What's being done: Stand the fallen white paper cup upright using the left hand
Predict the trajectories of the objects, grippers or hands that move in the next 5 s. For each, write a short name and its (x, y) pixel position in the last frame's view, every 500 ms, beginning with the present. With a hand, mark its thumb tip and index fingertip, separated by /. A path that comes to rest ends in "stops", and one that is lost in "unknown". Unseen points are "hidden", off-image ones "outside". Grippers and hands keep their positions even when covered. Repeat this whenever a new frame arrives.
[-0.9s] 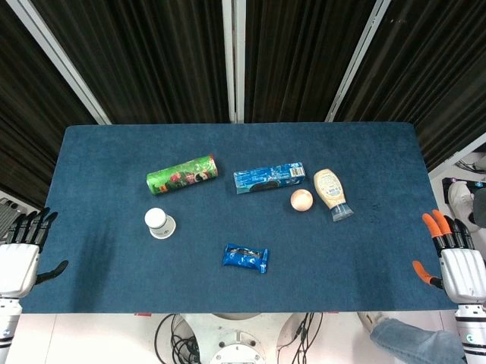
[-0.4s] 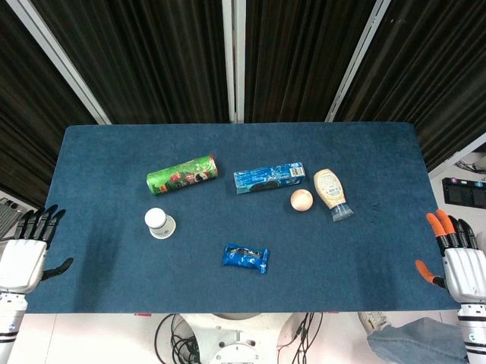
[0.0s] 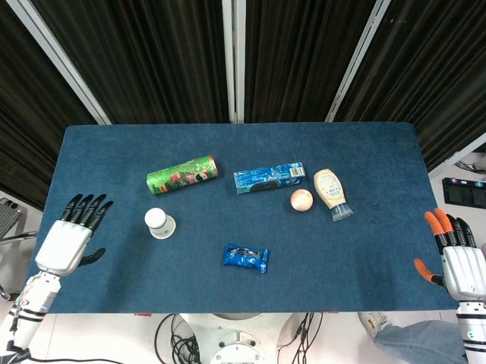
white paper cup: (159, 224) (159, 224) hidden hidden hidden hidden (177, 223) (175, 227) (175, 233) (175, 228) (175, 228)
left robot hand: (104, 249)/(112, 202) (151, 243)/(178, 204) (163, 236)/(183, 207) (168, 232)/(184, 210) (165, 231)/(180, 213) (168, 231)/(182, 212) (176, 234)/(187, 208) (177, 240)/(180, 213) (175, 248)/(179, 214) (177, 248)/(185, 210) (191, 242)/(204, 202)

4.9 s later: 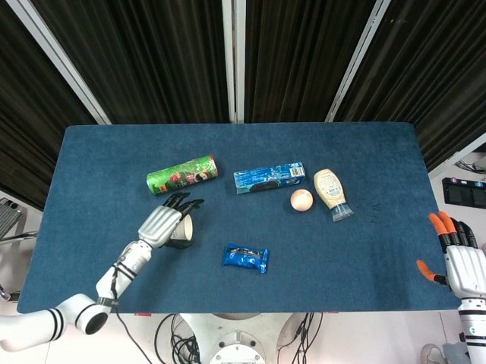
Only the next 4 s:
white paper cup: (175, 228) (175, 228) (174, 228) (174, 228) (168, 221) (159, 219) (152, 223) (156, 223) (158, 223)
left robot hand: (191, 243)/(204, 201) (189, 241)/(204, 204) (186, 240)/(200, 205) (187, 240)/(200, 204) (179, 229)/(180, 198) (169, 225)/(163, 199) (162, 229)/(156, 205) (162, 232)/(156, 204) (158, 231)/(151, 198)
right robot hand: (418, 261)/(431, 214) (419, 262)/(431, 215) (419, 262)/(431, 216) (419, 262)/(430, 216) (416, 262)/(426, 216) stops

